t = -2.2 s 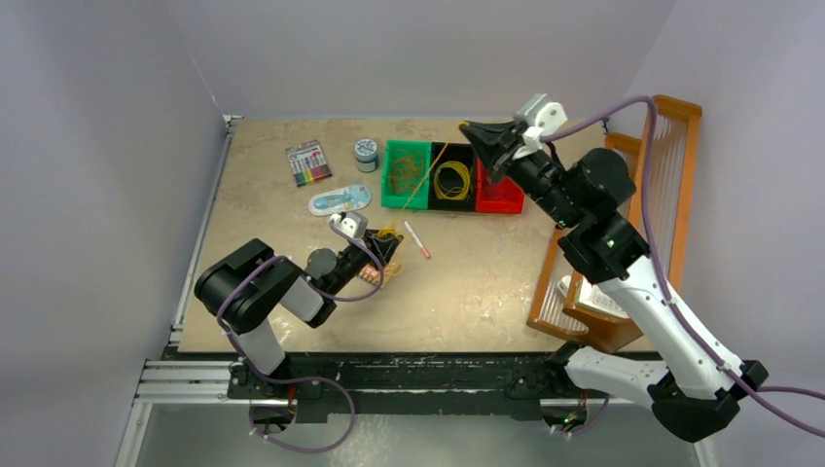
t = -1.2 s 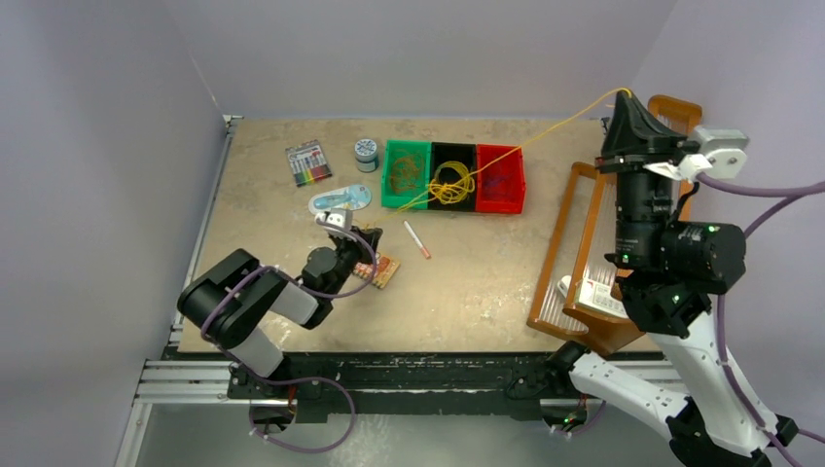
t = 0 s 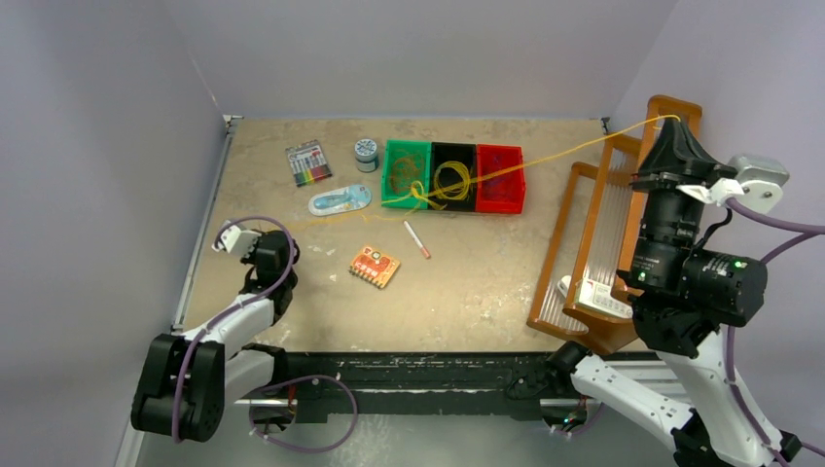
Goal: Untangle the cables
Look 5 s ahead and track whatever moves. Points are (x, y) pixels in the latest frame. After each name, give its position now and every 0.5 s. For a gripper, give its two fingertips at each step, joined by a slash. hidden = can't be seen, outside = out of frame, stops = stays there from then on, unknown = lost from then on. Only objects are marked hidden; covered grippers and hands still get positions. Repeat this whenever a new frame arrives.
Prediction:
yellow cable: (516, 169) (541, 169) (566, 173) (592, 181) (619, 196) (619, 198) (621, 222) (616, 237) (548, 215) (438, 193) (443, 187)
yellow cable: (384, 206) (382, 212) (378, 214) (371, 222) (367, 232) (367, 231) (364, 241) (359, 253) (350, 254) (329, 230) (294, 187)
yellow cable: (374, 210) (374, 214) (373, 215) (371, 222) (367, 232) (367, 231) (367, 241) (372, 253) (378, 258) (374, 251) (355, 238)
robot's left gripper: (273, 234)/(274, 233) (266, 245)/(266, 243) (259, 245)/(259, 244) (252, 249)/(252, 248) (249, 252)/(249, 250) (248, 252)/(249, 251) (246, 252)/(247, 251) (238, 259)/(238, 257) (252, 235)/(253, 234) (239, 178)/(240, 176) (233, 104)/(234, 103)
robot's right gripper: (673, 109)/(673, 109) (704, 116)/(704, 116) (744, 127)/(744, 127) (804, 135)/(804, 135) outside outside outside outside (739, 89)/(739, 89) (465, 116)/(465, 116) (456, 195)/(469, 188)

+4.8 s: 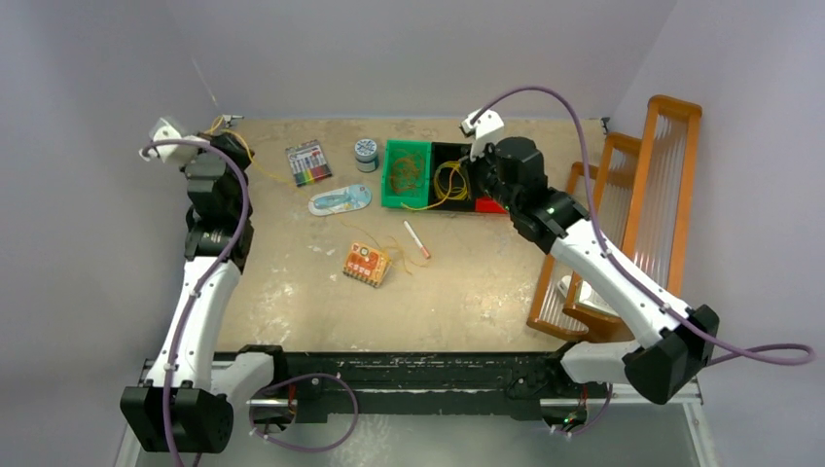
yellow cable: (437, 192) (451, 181) stops
yellow cable: (303, 196) (281, 169) (279, 149) (278, 144) (280, 145) (288, 146) (335, 147) (415, 132) (494, 138) (525, 150) (500, 153)
yellow cable: (374, 241) (330, 234) (334, 236) (330, 233) (334, 232) (339, 226) (390, 193) (449, 187) (476, 193) (495, 197) (475, 181)
robot's left gripper: (227, 132)/(228, 131) (256, 68)/(257, 67) (260, 40)/(262, 39) (263, 34)/(264, 33) (266, 29)/(267, 29) (269, 29)/(270, 29) (273, 103)/(293, 93) (285, 159)/(309, 148) (253, 181)/(281, 164) (271, 176)/(300, 165) (378, 180)/(403, 195)
robot's right gripper: (461, 167)/(461, 167) (453, 190)/(479, 174) (395, 199)/(409, 168) (336, 211)/(340, 175) (313, 219)/(316, 190) (309, 203)/(309, 203) (375, 133)/(375, 133) (463, 99)/(463, 99) (536, 85)/(536, 85) (555, 90)/(555, 90) (536, 88)/(536, 88)

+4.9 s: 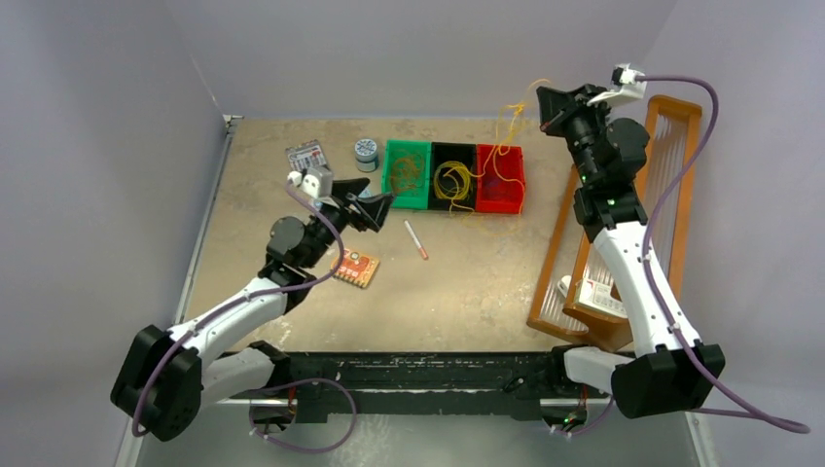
yellow cable: (503, 152) (484, 161) (467, 160) (475, 157) (475, 155) (474, 155) (472, 151) (475, 153) (502, 148) (541, 149) (545, 156)
yellow cable: (474, 181) (476, 181) (454, 181) (464, 181) (462, 179) (462, 178) (460, 179) (443, 194) (405, 204) (380, 244) (369, 245)
robot's left gripper: (369, 178)/(395, 192) (447, 205)/(464, 235) (470, 209)/(488, 238) (483, 186)/(504, 214) (465, 167)/(490, 190) (457, 159)/(481, 178) (471, 164)/(473, 166) (415, 201)/(417, 202) (327, 213)/(329, 213) (286, 229)/(287, 228) (301, 222)/(302, 221)
robot's right gripper: (541, 87)/(541, 87) (500, 94)/(500, 94) (493, 100)/(493, 100) (497, 103)/(497, 103) (497, 104)/(497, 104) (494, 105)/(494, 105) (493, 107)/(493, 107) (526, 97)/(526, 97) (568, 91)/(568, 91) (606, 87)/(606, 87) (596, 76)/(596, 76)

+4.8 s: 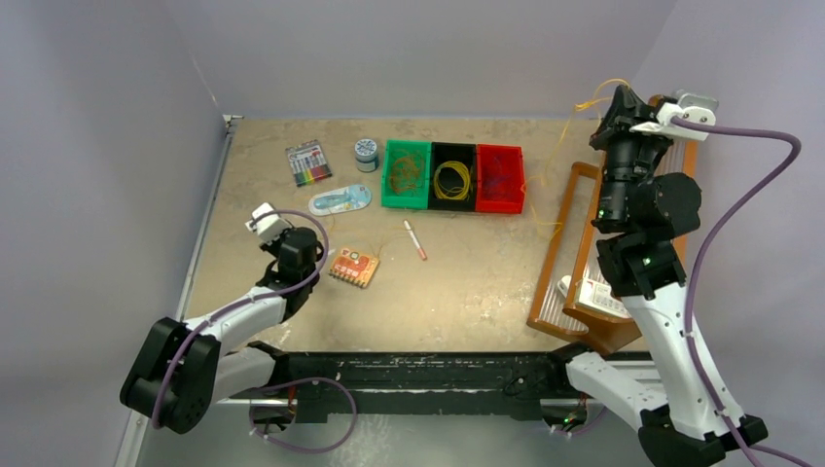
yellow cable: (561, 155) (513, 157) (488, 138) (462, 119) (464, 102) (455, 114) (451, 131) (449, 149) (450, 163) (463, 163) (460, 164)
robot's left gripper: (288, 229)/(289, 228) (332, 213)/(333, 213) (340, 228)/(341, 228) (338, 227)/(339, 226) (339, 226)/(340, 226) (339, 225)/(340, 225) (338, 226)/(339, 226) (338, 211)/(339, 211) stops
robot's right gripper: (623, 83)/(623, 83) (561, 73)/(561, 73) (511, 55)/(511, 55) (487, 54)/(487, 54) outside (470, 39)/(470, 39) (474, 62)/(474, 62) (477, 99)/(477, 99) (479, 139)/(479, 139) (516, 131)/(516, 131) (511, 132)/(511, 132)

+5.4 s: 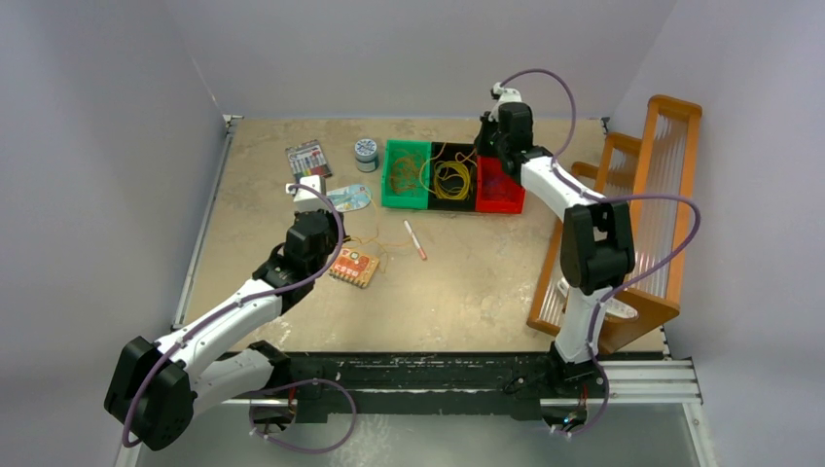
robot's right gripper: (477, 142)/(477, 142) (466, 147)/(475, 147) (440, 140)/(460, 137) (410, 171)/(429, 169) (421, 176)/(438, 176) (420, 179)/(430, 179) (433, 172)/(433, 172) (451, 162)/(451, 162) (449, 172)/(449, 172) (447, 158)/(460, 157) (446, 146)/(466, 140)

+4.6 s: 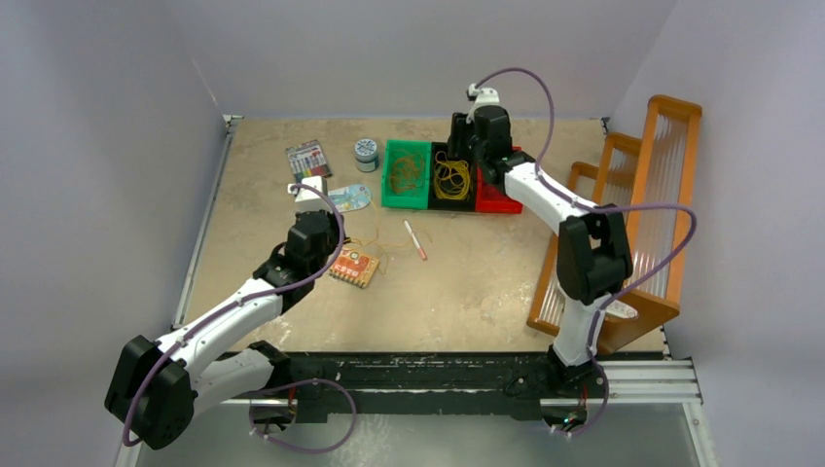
yellow cable: (374, 240) (374, 239) (369, 221) (365, 211) (364, 209) (362, 207) (362, 206) (370, 200) (415, 170) (447, 123) (451, 100)
robot's left gripper: (340, 216)/(341, 216) (343, 217)/(344, 216) (341, 199)/(342, 199) (342, 185)/(343, 185) (341, 185)/(342, 184) (340, 184)/(341, 184) (338, 185)/(339, 185) (334, 189)/(344, 188) (324, 187)/(348, 186) (319, 191)/(344, 189) (318, 198)/(345, 197)
robot's right gripper: (450, 141)/(467, 140) (434, 164)/(451, 153) (408, 213)/(418, 192) (390, 230)/(398, 209) (368, 231)/(374, 207) (360, 227)/(365, 207) (361, 218)/(362, 217) (369, 200)/(369, 200) (424, 163)/(424, 163) (464, 109)/(464, 109) (473, 82)/(473, 82)

